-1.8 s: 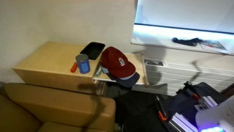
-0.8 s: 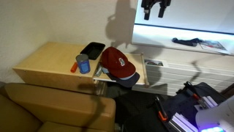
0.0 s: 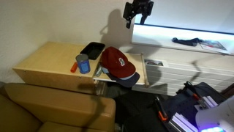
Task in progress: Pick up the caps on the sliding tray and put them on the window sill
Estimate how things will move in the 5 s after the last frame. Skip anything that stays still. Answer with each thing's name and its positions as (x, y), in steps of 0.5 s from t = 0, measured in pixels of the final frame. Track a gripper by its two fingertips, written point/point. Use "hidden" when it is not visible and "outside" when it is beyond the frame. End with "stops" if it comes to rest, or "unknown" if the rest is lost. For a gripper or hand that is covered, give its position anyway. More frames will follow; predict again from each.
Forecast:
red baseball cap: (118, 63) (118, 63) (118, 63) (118, 63) (118, 63) (118, 63) (116, 66) (117, 68) stops
gripper: (141, 24)/(129, 27) (132, 39)/(120, 42) (131, 42)/(120, 46) (129, 51)/(118, 54) (127, 59)/(117, 63) (128, 58)/(119, 63) (122, 61)/(114, 67) (125, 65)/(116, 70) stops

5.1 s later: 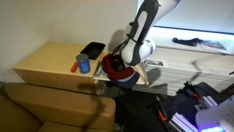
red baseball cap: (117, 67) (117, 67) (117, 66) (119, 55) (121, 45) (125, 35) (151, 28) (166, 24) (177, 22) (171, 24) (165, 27)
light blue baseball cap: (117, 69) (117, 69) (118, 69) (119, 58) (121, 48) (125, 38) (150, 31) (165, 27) (176, 24) (170, 26) (164, 29)
navy cap with yellow logo: (122, 74) (122, 74) (122, 73) (124, 72) (125, 70) stops
gripper: (124, 65)/(116, 69) (123, 66)/(118, 68) (121, 66)/(119, 66) (126, 58)/(124, 58) (125, 46)/(124, 46) (128, 37)/(127, 36) (155, 30)/(153, 29) (185, 24)/(183, 23) (184, 24)/(182, 23) (177, 23)/(176, 23) (168, 28)/(167, 27)

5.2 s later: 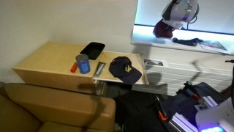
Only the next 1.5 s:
red baseball cap: (164, 28) (157, 33) (155, 32) (156, 31)
light blue baseball cap: (163, 30) (157, 35) (155, 34) (155, 33)
gripper: (168, 29)/(166, 28) (160, 33)/(159, 33) (160, 34)/(157, 32) (170, 25)/(162, 22)

